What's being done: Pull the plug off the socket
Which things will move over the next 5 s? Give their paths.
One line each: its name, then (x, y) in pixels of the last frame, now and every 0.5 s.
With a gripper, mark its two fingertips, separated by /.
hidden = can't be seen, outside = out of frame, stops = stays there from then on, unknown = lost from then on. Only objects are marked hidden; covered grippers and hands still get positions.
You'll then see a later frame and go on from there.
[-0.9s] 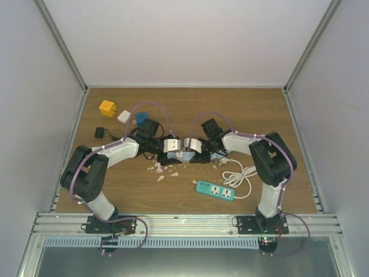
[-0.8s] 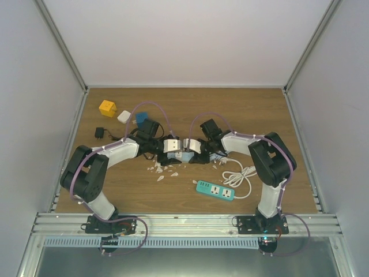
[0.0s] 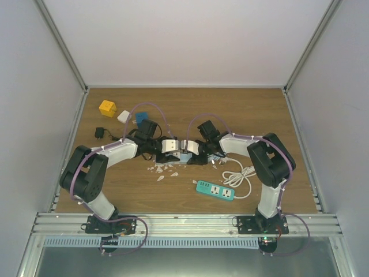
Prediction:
white plug adapter: (176, 154) (174, 155) (174, 154) (174, 154) (173, 152) (173, 151) (168, 148) (161, 141) (141, 126) (116, 139) (102, 155)
light blue power strip: (174, 158) (172, 159) (172, 159) (171, 159) (171, 158) (171, 158) (171, 157) (180, 153) (184, 151) stops
robot's left gripper: (179, 149)/(179, 160) (178, 151)/(178, 162) (178, 150)/(178, 160) (177, 149)/(177, 159) (176, 149)/(176, 160) (177, 144)/(177, 154) (172, 143)/(172, 153) (163, 134)/(165, 144) (142, 116)/(146, 125) (118, 130)/(121, 139) (105, 147)/(109, 156)
robot's right gripper: (188, 163)/(188, 155) (187, 164)/(187, 156) (187, 164)/(187, 155) (186, 164)/(186, 155) (185, 164)/(186, 155) (186, 163)/(186, 154) (186, 162)/(187, 154) (193, 159)/(194, 150) (199, 156)/(199, 148) stops

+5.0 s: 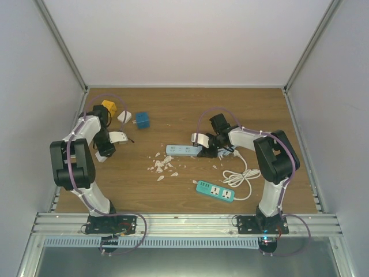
light blue power strip: (184, 151) (185, 151) (187, 151) (200, 153) (214, 156) stops
robot's left gripper: (105, 147)/(109, 156) (107, 148)/(113, 160) (126, 138)/(131, 151) (134, 137)/(138, 150) (142, 138)/(145, 152) (145, 127)/(151, 144) (148, 107)/(155, 126) (154, 119)/(160, 138) (153, 120)/(159, 138) (152, 119)/(158, 137) (142, 101)/(153, 116)
robot's right gripper: (199, 156)/(199, 148) (199, 156)/(200, 148) (207, 155)/(208, 150) (226, 155)/(226, 151) (243, 160)/(243, 154) (241, 151)/(245, 133) (238, 151)/(241, 130) (231, 181)/(230, 167) (244, 171)/(246, 163) (257, 170)/(263, 159) (262, 149)/(274, 133)

